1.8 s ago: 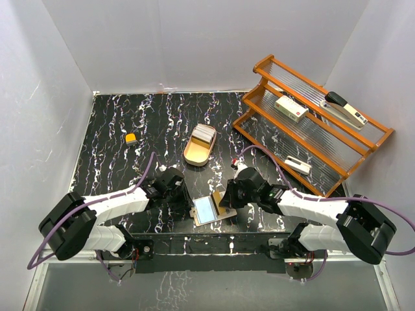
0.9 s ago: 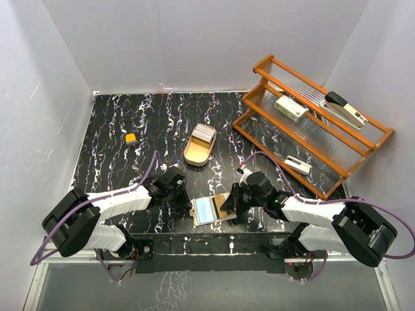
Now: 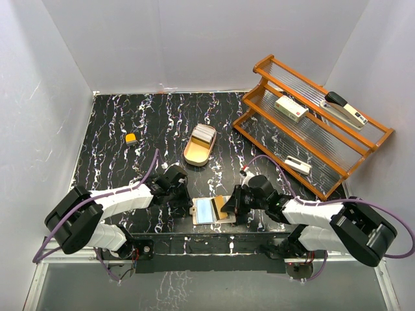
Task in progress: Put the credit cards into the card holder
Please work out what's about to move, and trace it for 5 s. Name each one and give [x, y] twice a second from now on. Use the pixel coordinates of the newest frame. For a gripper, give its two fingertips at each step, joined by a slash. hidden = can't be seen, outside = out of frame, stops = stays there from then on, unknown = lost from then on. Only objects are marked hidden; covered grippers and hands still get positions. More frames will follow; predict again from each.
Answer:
gold credit card with black stripe: [220, 207] [218, 209] [219, 210] [218, 211] [217, 212] [217, 212] [215, 211] [212, 212] [211, 213] [210, 215] [208, 217]
robot's right gripper: [221, 209]/[222, 209] [220, 211]/[221, 211] [221, 211]/[222, 212] [219, 212]/[220, 213] [218, 214]/[219, 214] [216, 214]/[218, 215] [217, 208]/[224, 210] [210, 211]/[216, 211] [204, 200]/[214, 199] [206, 202]/[216, 201] [200, 207]/[210, 206]

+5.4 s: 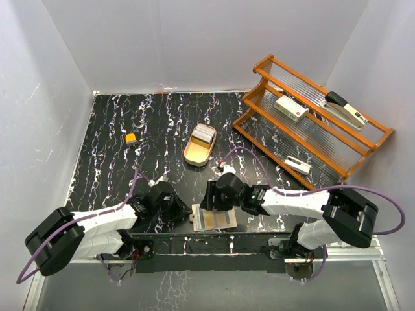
beige card holder with clear sleeves: [214, 216] [214, 216] [214, 216] [213, 216] [214, 217] [214, 216] [212, 216] [210, 216] [209, 209] [207, 201] [207, 201]
gold credit card with black stripe: [207, 217] [207, 217] [206, 217] [206, 217] [206, 217] [206, 217] [204, 218] [203, 218] [202, 210] [200, 201] [200, 201]
robot's left gripper: [190, 211]/[191, 210] [190, 211]/[191, 210] [190, 211]/[191, 210] [190, 211]/[191, 210] [190, 210]/[190, 210] [188, 210]/[189, 210] [184, 206]/[193, 201] [187, 220]/[196, 216] [187, 211]/[188, 211] [178, 196]/[188, 192] [163, 181]/[185, 175]
robot's right gripper: [201, 206]/[212, 206] [200, 212]/[211, 211] [203, 210]/[215, 210] [204, 212]/[212, 211] [205, 209]/[216, 208] [220, 208]/[233, 207] [223, 210]/[231, 209] [222, 208]/[229, 207] [223, 200]/[229, 200] [221, 186]/[231, 186] [204, 146]/[217, 142]

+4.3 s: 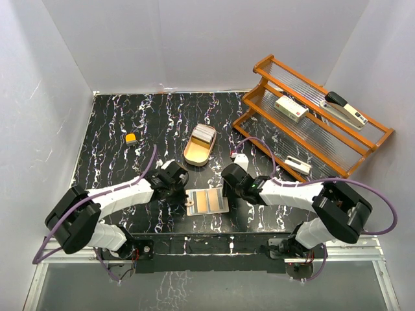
gold credit card with black stripe: hidden hidden hidden hidden hidden hidden hidden hidden hidden [203, 156] [202, 167]
robot's left gripper: [184, 201]/[186, 200] [170, 185]/[188, 179] [155, 179]/[178, 176] [150, 177]/[172, 177] [145, 177]/[168, 176] [144, 177]/[167, 175] [144, 177]/[167, 175] [144, 177]/[167, 176] [148, 180]/[171, 178] [168, 187]/[182, 182] [192, 176]/[197, 173]
robot's right gripper: [223, 190]/[230, 190] [212, 161]/[224, 158] [200, 146]/[211, 138] [200, 143]/[210, 133] [201, 143]/[210, 134] [202, 138]/[208, 131] [202, 137]/[205, 134] [201, 137]/[203, 136] [202, 138]/[204, 137] [207, 150]/[208, 150] [207, 168]/[208, 167]

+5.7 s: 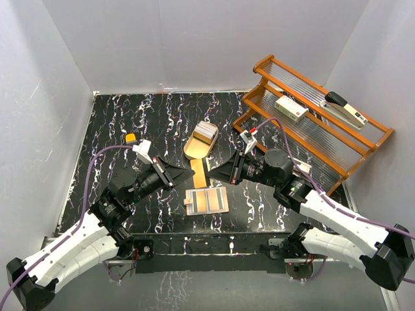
gold credit card with black stripe: [200, 173] [200, 177] [198, 184] [199, 190] [200, 194] [201, 197] [201, 199] stops
robot's left gripper: [194, 171]/[194, 170] [194, 174]/[194, 174] [193, 181]/[193, 181] [194, 186]/[195, 186] [195, 191]/[196, 191] [197, 193]/[198, 193] [197, 195]/[197, 195] [197, 196]/[197, 196] [197, 197]/[198, 197] [197, 197]/[197, 197] [199, 195]/[200, 194]
robot's right gripper: [207, 174]/[207, 174] [208, 179]/[211, 179] [218, 179]/[226, 180] [224, 186]/[234, 186] [222, 193]/[230, 192] [221, 194]/[228, 193] [221, 194]/[227, 193] [222, 194]/[227, 194] [222, 194]/[227, 194] [221, 196]/[226, 196] [221, 197]/[226, 197]

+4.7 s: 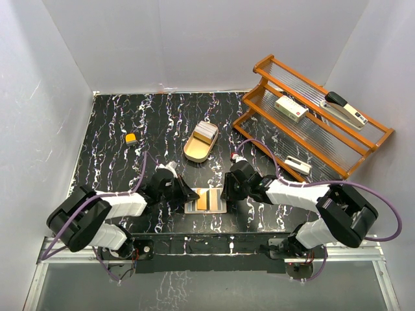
gold credit card with black stripe: [203, 199] [205, 198] [204, 199] [206, 199] [208, 199] [209, 200] stops
robot's left gripper: [198, 196]/[199, 195] [200, 195]/[201, 194] [197, 194]/[203, 191] [200, 195]/[206, 192] [205, 197]/[211, 194] [208, 199]/[214, 195] [201, 195]/[210, 191] [205, 197]/[214, 193] [208, 198]/[216, 194] [202, 199]/[212, 194] [189, 194]/[199, 188]

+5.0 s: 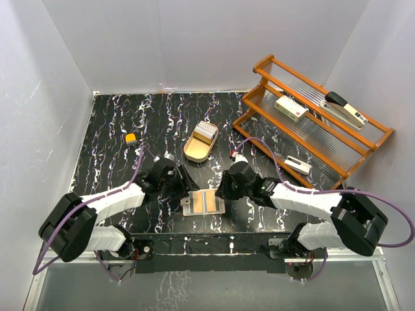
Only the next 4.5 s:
robot's left gripper: [189, 194]/[199, 188] [185, 197]/[195, 191] [186, 199]/[196, 191] [188, 198]/[197, 190] [189, 196]/[198, 189] [193, 193]/[201, 186] [196, 192]/[204, 186] [196, 193]/[204, 186] [199, 195]/[207, 188] [202, 195]/[211, 188]
robot's right gripper: [215, 194]/[219, 194] [200, 199]/[204, 199] [201, 200]/[204, 199] [201, 200]/[203, 200] [201, 200]/[202, 200] [201, 200]/[203, 200] [201, 199]/[205, 199] [202, 195]/[207, 195] [208, 197]/[212, 197] [212, 191]/[219, 191]

